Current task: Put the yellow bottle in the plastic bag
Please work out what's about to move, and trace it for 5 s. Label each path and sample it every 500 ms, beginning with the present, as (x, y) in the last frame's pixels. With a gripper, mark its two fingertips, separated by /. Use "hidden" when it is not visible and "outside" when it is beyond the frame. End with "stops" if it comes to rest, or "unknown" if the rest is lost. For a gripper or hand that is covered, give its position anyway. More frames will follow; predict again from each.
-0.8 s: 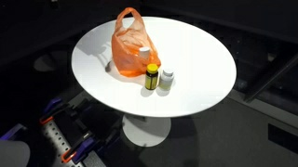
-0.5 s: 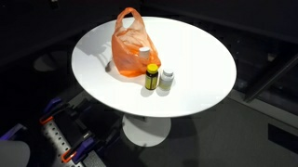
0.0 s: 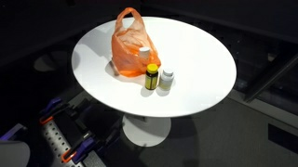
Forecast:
dark bottle with yellow cap and label: (151, 77) (151, 77) (151, 77) (151, 77) (151, 77) (151, 77) (153, 79) (155, 81) (151, 60) (145, 31) (138, 19)
black robot gripper: outside outside outside (126, 41)/(125, 26) (141, 64)/(139, 47) (149, 79)/(147, 62) (152, 81)/(150, 68) (155, 77)/(153, 70) (149, 52)/(148, 46) (142, 19)/(143, 15) (135, 7)/(136, 3)

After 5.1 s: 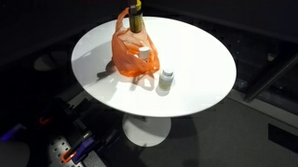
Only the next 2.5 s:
dark bottle with yellow cap and label: (136, 17) (138, 27) (140, 36) (143, 46) (145, 50) (148, 54)
black robot gripper: (133, 5)/(134, 2) (136, 16)/(136, 12) (139, 27)/(139, 23) (141, 37)/(141, 32) (140, 37)/(139, 29) (139, 37)/(138, 25)

